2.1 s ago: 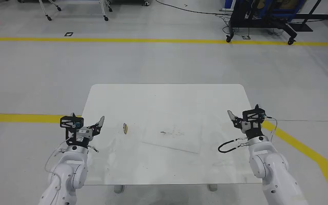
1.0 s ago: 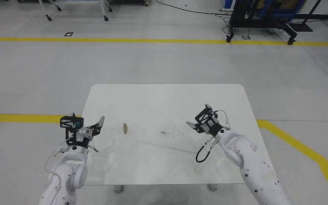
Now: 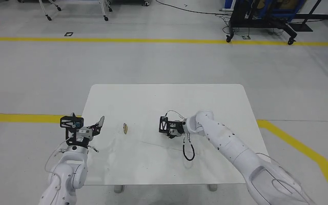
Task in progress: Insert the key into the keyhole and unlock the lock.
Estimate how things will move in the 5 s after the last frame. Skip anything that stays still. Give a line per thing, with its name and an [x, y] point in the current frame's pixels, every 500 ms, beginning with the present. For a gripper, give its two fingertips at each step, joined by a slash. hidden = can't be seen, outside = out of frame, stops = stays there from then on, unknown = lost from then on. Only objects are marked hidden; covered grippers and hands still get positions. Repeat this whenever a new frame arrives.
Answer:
small metal key: hidden hidden [162, 130] [163, 130] [163, 130] [163, 128] [166, 121] [168, 117] [168, 113] [168, 110] [167, 108]
robot's left gripper: [74, 114]/[107, 118] [74, 114]/[107, 118] [74, 114]/[107, 118] [91, 113]/[122, 122] [129, 107]/[151, 126] [134, 109]/[154, 126] [135, 108]/[155, 125] [132, 107]/[156, 120] [135, 109]/[155, 124] [158, 114]/[158, 130] [157, 112]/[155, 118]
robot's right gripper: [161, 133]/[161, 132] [159, 132]/[159, 132] [163, 131]/[163, 131] [163, 131]/[163, 131] [163, 131]/[163, 131] [162, 130]/[162, 130] [166, 122]/[166, 122] [168, 117]/[168, 117] [183, 108]/[183, 108] [176, 106]/[176, 105] [168, 104]/[168, 104]

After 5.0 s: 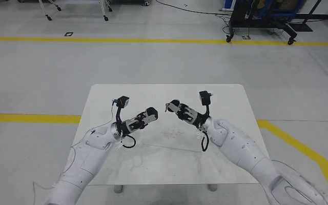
small metal key: [167, 108] [165, 108] [164, 108] [163, 107] [162, 108] [161, 114] [164, 120] [167, 124] [167, 125] [166, 126] [172, 116]
robot's left gripper: [157, 112]/[155, 118] [160, 111]/[162, 120] [166, 111]/[167, 114] [165, 110]/[165, 110] [159, 108]/[159, 108] [162, 117]/[162, 117] [166, 126]/[166, 126] [166, 127]/[166, 127] [166, 128]/[166, 128] [163, 125]/[165, 129] [147, 116]/[154, 132]
robot's right gripper: [168, 104]/[168, 104] [167, 104]/[167, 104] [164, 106]/[164, 105] [165, 105]/[165, 105] [167, 108]/[168, 101] [169, 112]/[170, 100] [170, 127]/[170, 114] [169, 125]/[169, 121] [166, 126]/[166, 125] [165, 126]/[165, 126] [173, 117]/[173, 116]

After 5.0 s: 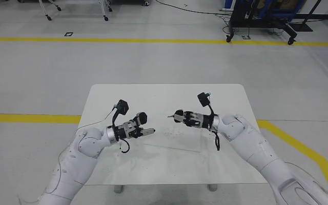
brass padlock: hidden hidden [125, 129] [125, 129] [125, 129] [125, 128] [126, 128] [128, 128] [129, 125] [132, 119] [142, 117]
robot's left gripper: [147, 116]/[154, 132] [135, 112]/[148, 127] [104, 117]/[128, 130] [118, 119]/[136, 129] [125, 123]/[134, 128] [123, 125]/[129, 127] [128, 125]/[128, 125] [125, 125]/[129, 127] [128, 125]/[129, 126] [132, 116]/[132, 116] [138, 115]/[138, 115]

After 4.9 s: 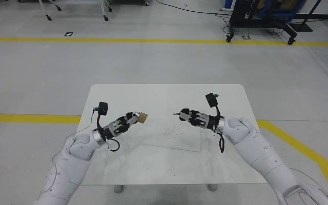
small metal key: [178, 114] [168, 115] [165, 109] [156, 105] [153, 107] [157, 104] [153, 106] [154, 103] [165, 94] [157, 95] [154, 97]
brass padlock: [141, 117] [144, 116] [150, 117] [153, 116] [151, 117] [151, 118] [152, 120] [152, 117] [151, 112] [154, 112] [153, 112]
robot's left gripper: [138, 117]/[138, 117] [141, 115]/[141, 115] [147, 116]/[147, 116] [150, 114]/[150, 114] [148, 113]/[148, 113] [148, 115]/[148, 114] [149, 115]/[149, 114] [149, 113]/[148, 113] [145, 106]/[144, 105] [149, 108]/[148, 108] [149, 110]/[149, 110]
robot's right gripper: [178, 114]/[178, 114] [168, 116]/[168, 116] [166, 109]/[166, 109] [157, 105]/[157, 105] [155, 107]/[155, 107] [159, 105]/[159, 105] [153, 107]/[153, 107] [154, 103]/[154, 103] [168, 92]/[168, 92] [158, 96]/[158, 96] [156, 98]/[156, 98]

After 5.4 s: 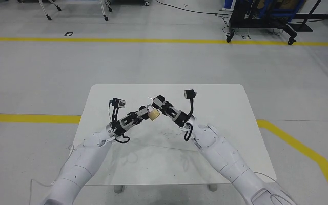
small metal key: [152, 99] [171, 96] [190, 93] [192, 92] [195, 90] [197, 89] [198, 88] [200, 88] [199, 89] [198, 90] [197, 91]
brass padlock: [153, 113] [150, 111] [147, 110] [138, 114] [138, 118] [139, 119] [141, 120] stops
clear plastic sheet: [173, 131] [173, 131] [173, 131] [173, 131] [173, 131] [173, 131] [173, 131] [173, 131] [175, 132] [180, 134] [184, 136]
robot's left gripper: [148, 109]/[148, 109] [151, 118]/[151, 118] [145, 108]/[145, 108] [137, 112]/[137, 112] [138, 115]/[138, 115] [139, 118]/[139, 118] [140, 119]/[141, 120] [140, 118]/[143, 120] [142, 118]/[146, 121] [144, 117]/[144, 117] [144, 118]/[144, 118]
robot's right gripper: [153, 99]/[153, 99] [176, 89]/[176, 89] [191, 93]/[191, 93] [193, 92]/[193, 92] [196, 91]/[196, 91] [199, 89]/[199, 89] [200, 89]/[200, 89] [200, 89]/[200, 89] [203, 88]/[203, 88] [206, 89]/[205, 89] [202, 92]/[202, 92]

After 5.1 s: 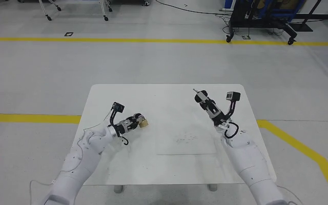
small metal key: [196, 91] [182, 94] [168, 96] [160, 100] [160, 108] [157, 117] [154, 121] [152, 121] [150, 123] [149, 126] [149, 128]
brass padlock: [142, 122] [145, 118] [148, 114] [149, 112] [149, 115] [148, 116] [148, 117] [148, 118] [149, 119] [147, 121] [146, 122]
robot's left gripper: [144, 117]/[144, 117] [143, 106]/[143, 106] [147, 109]/[147, 109] [153, 110]/[153, 109] [153, 113]/[153, 113] [151, 114]/[151, 114] [150, 116]/[150, 116] [151, 117]/[151, 117] [151, 118]/[151, 117] [151, 120]/[151, 120] [150, 122]/[150, 122]
robot's right gripper: [198, 92]/[198, 92] [184, 89]/[184, 89] [165, 96]/[165, 96] [161, 98]/[161, 98] [155, 104]/[155, 103] [160, 121]/[160, 120] [154, 122]/[154, 122] [154, 121]/[154, 121] [152, 123]/[152, 123] [149, 127]/[149, 127] [150, 129]/[150, 129]

